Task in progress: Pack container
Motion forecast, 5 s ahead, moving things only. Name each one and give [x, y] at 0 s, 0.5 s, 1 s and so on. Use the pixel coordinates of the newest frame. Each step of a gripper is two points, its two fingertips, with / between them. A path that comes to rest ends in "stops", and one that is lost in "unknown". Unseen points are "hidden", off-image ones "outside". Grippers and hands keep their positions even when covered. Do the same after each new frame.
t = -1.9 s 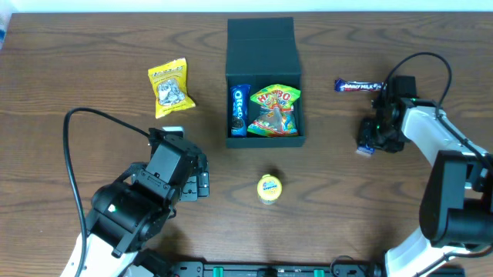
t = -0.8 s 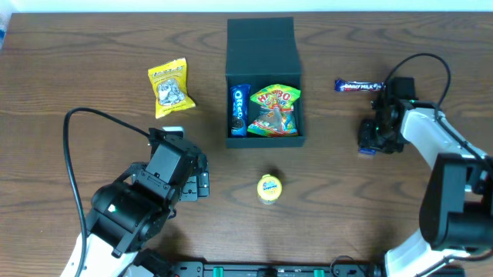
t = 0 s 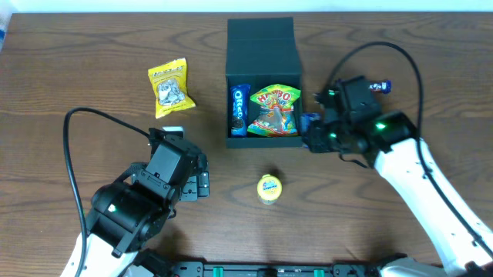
blue Eclipse gum pack: [310, 129] [293, 126] [276, 123] [269, 122] stops
right gripper: [303, 135]/[320, 137] [287, 130]/[303, 131] [270, 125]/[286, 124] [263, 123]/[280, 121] [263, 123]/[280, 121] [260, 123]/[282, 121] [257, 122]/[289, 119] [261, 136]/[293, 131] [263, 174]/[293, 164] [263, 207]/[290, 191] [258, 209]/[285, 191]

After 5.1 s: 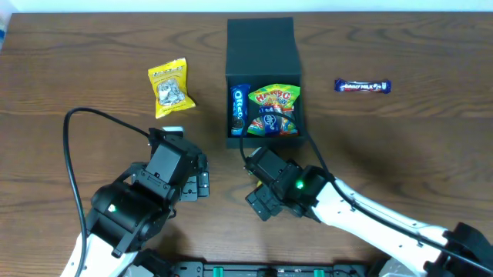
yellow Mentos bottle: [269, 189] hidden hidden hidden hidden hidden hidden hidden [298, 137] [298, 122] [296, 116]
right gripper: [257, 208]/[283, 190] [254, 205]/[282, 187] [257, 202]/[281, 186] [259, 200]/[280, 186] [261, 198]/[279, 185] [261, 198]/[279, 185] [267, 188]/[286, 177] [278, 166]/[298, 159] [289, 128]/[312, 128] [289, 105]/[314, 108] [288, 100]/[312, 104]

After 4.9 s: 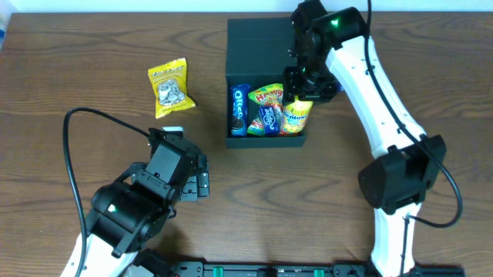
right gripper: [289, 99]/[313, 103] [284, 102]/[307, 105] [282, 103]/[305, 105] [276, 104]/[309, 106] [277, 103]/[324, 102] [312, 98]/[354, 90] [357, 92]/[382, 75] [371, 92]/[381, 70] [361, 98]/[371, 75] [358, 100]/[368, 77] [358, 100]/[367, 78]

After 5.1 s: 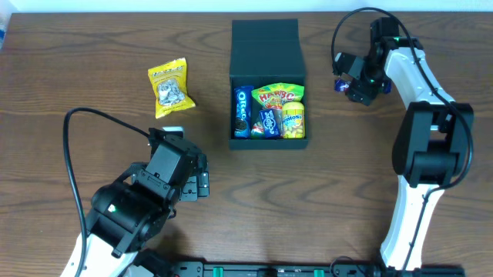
purple Dairy Milk chocolate bar: [363, 86] [363, 87] [363, 88] [363, 89] [363, 89] [357, 80] [326, 80] [280, 90] [274, 93] stops
right gripper: [358, 100]/[367, 78] [360, 97]/[366, 80] [361, 95]/[366, 81] [361, 95]/[366, 83] [361, 95]/[366, 83] [357, 87]/[361, 75] [326, 87]/[330, 75] [281, 97]/[283, 85] [274, 99]/[277, 87] [274, 101]/[277, 88] [273, 104]/[277, 85]

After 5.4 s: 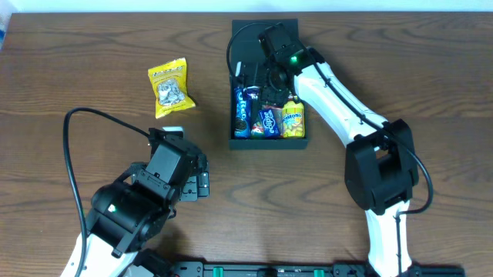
left gripper: [203, 192]/[190, 196] [203, 192]/[190, 196] [203, 192]/[190, 196] [203, 192]/[190, 196] [204, 193]/[191, 197] [205, 180]/[191, 184] [203, 153]/[183, 158] [201, 123]/[172, 128] [198, 92]/[160, 98] [197, 84]/[157, 92] [195, 83]/[156, 92]
right gripper: [272, 106]/[277, 82] [280, 83]/[290, 62] [328, 119]/[345, 113] [344, 168]/[361, 165] [343, 177]/[360, 176] [344, 182]/[362, 180] stops

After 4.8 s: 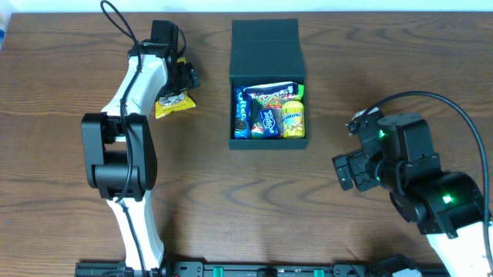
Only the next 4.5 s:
yellow candy bag: [171, 88] [171, 88] [171, 88] [171, 88] [172, 87] [171, 83] [172, 84] [169, 75] [214, 72] [241, 86]
left gripper: [196, 83]/[156, 92] [195, 82]/[156, 92] [193, 82]/[156, 92] [194, 86]/[157, 95] [187, 88]/[165, 95] [185, 85]/[167, 90] [185, 84]/[167, 89] [183, 75]/[165, 79] [226, 77]/[207, 77] [251, 91]/[232, 90]

